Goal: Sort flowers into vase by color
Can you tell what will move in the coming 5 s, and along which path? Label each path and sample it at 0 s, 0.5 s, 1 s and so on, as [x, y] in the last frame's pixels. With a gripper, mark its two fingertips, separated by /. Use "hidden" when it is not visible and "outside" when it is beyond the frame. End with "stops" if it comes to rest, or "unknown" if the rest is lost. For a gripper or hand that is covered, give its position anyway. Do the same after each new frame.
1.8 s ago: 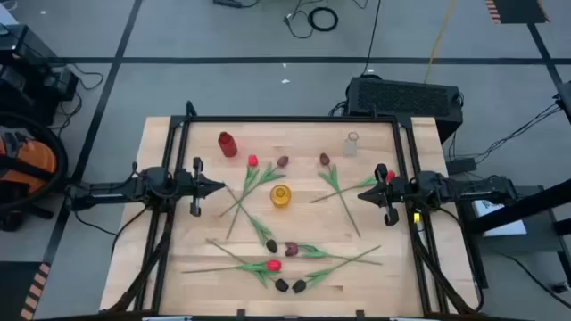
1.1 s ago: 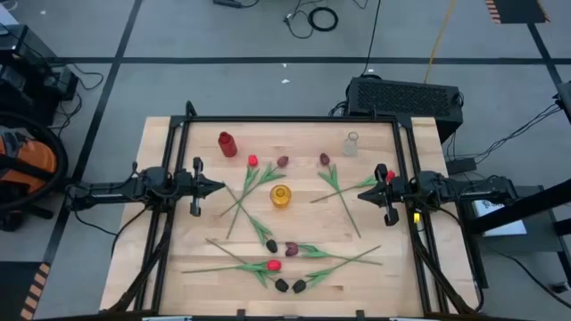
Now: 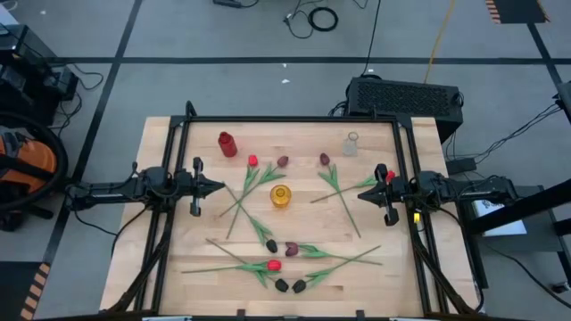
robot's left gripper: [225, 186]/[225, 186] [225, 186]/[225, 186] [225, 186]/[225, 186] [225, 186]/[225, 186] [225, 186]/[225, 186] [225, 186]/[225, 186] [225, 186]/[225, 186] [224, 183]/[224, 184] [207, 172]/[207, 172] [217, 162]/[217, 162] [246, 171]/[246, 171]

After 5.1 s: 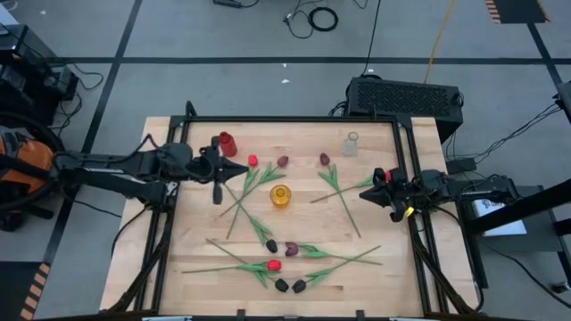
robot's left gripper: [249, 169]/[249, 169] [258, 166]/[258, 166] [258, 170]/[258, 170] [256, 183]/[256, 183] [250, 196]/[251, 198] [249, 193]/[251, 195] [237, 189]/[243, 195] [239, 184]/[246, 190] [241, 188]/[247, 194] [240, 188]/[247, 193] [245, 192]/[246, 193]
robot's right gripper: [360, 194]/[360, 194] [373, 172]/[373, 172] [351, 174]/[351, 174] [331, 196]/[331, 196] stops

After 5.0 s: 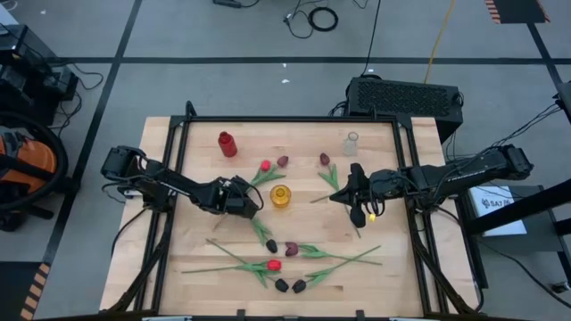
red tulip: [246, 191] [245, 189] [243, 191] [243, 193] [243, 194] [244, 195] [244, 194] [244, 194] [243, 192] [246, 171] [261, 171]
robot's left gripper: [245, 192]/[246, 193] [245, 191]/[246, 192] [243, 192]/[244, 193] [243, 192]/[245, 194] [242, 195]/[245, 199] [241, 193]/[246, 198] [244, 196]/[244, 197] [244, 196]/[245, 198] [244, 196]/[244, 197] [244, 174]/[245, 174] [262, 172]/[262, 173]
robot's right gripper: [330, 199]/[330, 199] [330, 199]/[330, 199] [330, 199]/[330, 199] [330, 199]/[330, 199] [330, 199]/[330, 199] [330, 199]/[330, 199] [330, 199]/[330, 199] [330, 199]/[330, 199] [330, 199]/[330, 199] [330, 198]/[330, 198] [308, 201]/[308, 201]

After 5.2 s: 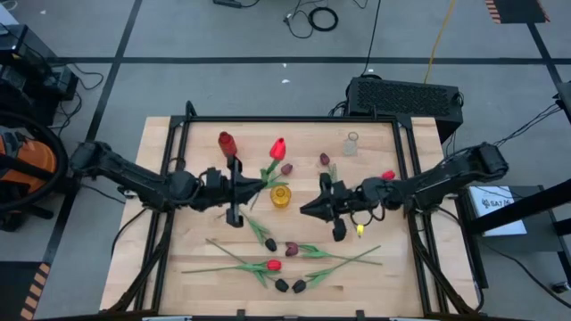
red tulip: [268, 173] [281, 182] [295, 190] [297, 190] [297, 188] [296, 187] [300, 188] [297, 187] [295, 188] [261, 155] [220, 109]
robot's left gripper: [268, 182]/[268, 182] [278, 195]/[278, 196] [294, 203]/[294, 204] [296, 202]/[296, 203] [298, 203]/[298, 205] [299, 196]/[300, 206] [305, 201]/[305, 210] [303, 197]/[304, 206] [300, 199]/[300, 200] [266, 163]/[266, 164] [225, 117]/[225, 118]
robot's right gripper: [299, 211]/[299, 209] [285, 221]/[283, 209] [286, 225]/[284, 213] [285, 222]/[284, 215] [285, 219]/[285, 218] [298, 216]/[298, 216] [300, 214]/[300, 214] [301, 214]/[301, 214] [301, 217]/[301, 212] [307, 218]/[306, 206] [310, 220]/[309, 208]

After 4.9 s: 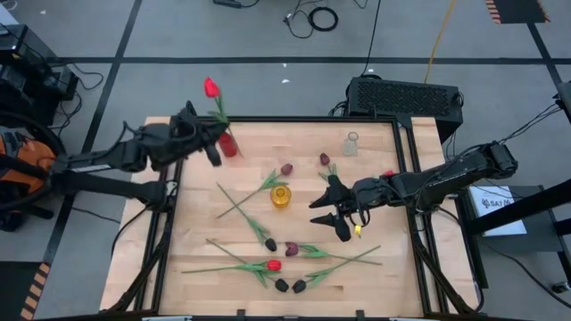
red tulip: [221, 112] [213, 96] [212, 91] [211, 86] [211, 88] [212, 95] [218, 111] stops
robot's left gripper: [228, 121]/[229, 122] [217, 108]/[218, 108] [212, 99]/[213, 99] [215, 97]/[216, 98] [216, 98]/[216, 99] [214, 104]/[217, 105] [208, 117]/[215, 122] [208, 142]/[211, 148] [228, 176]/[227, 185] [238, 231]/[233, 242] [239, 264]/[236, 275]

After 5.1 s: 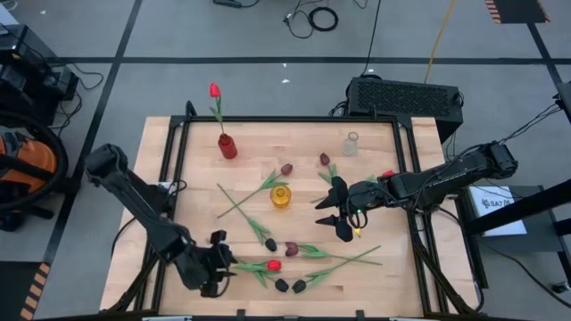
red tulip: [240, 267] [240, 267] [240, 267] [241, 267] [251, 260] [276, 233] [293, 216] [296, 220] stops
robot's left gripper: [237, 263]/[236, 274] [231, 264]/[231, 275] [231, 263]/[231, 272] [231, 267]/[231, 268] [247, 256]/[247, 257] [279, 231]/[280, 233] [300, 221]/[300, 222] [301, 223]/[301, 224] [301, 225]/[301, 226] [301, 221]/[301, 223] [299, 216]/[300, 221]
robot's right gripper: [316, 222]/[315, 209] [316, 222]/[315, 209] [316, 222]/[315, 209] [313, 221]/[313, 209] [314, 229]/[311, 216] [303, 242]/[298, 227] [294, 238]/[291, 223] [293, 235]/[291, 225] [291, 227]/[291, 227] stops

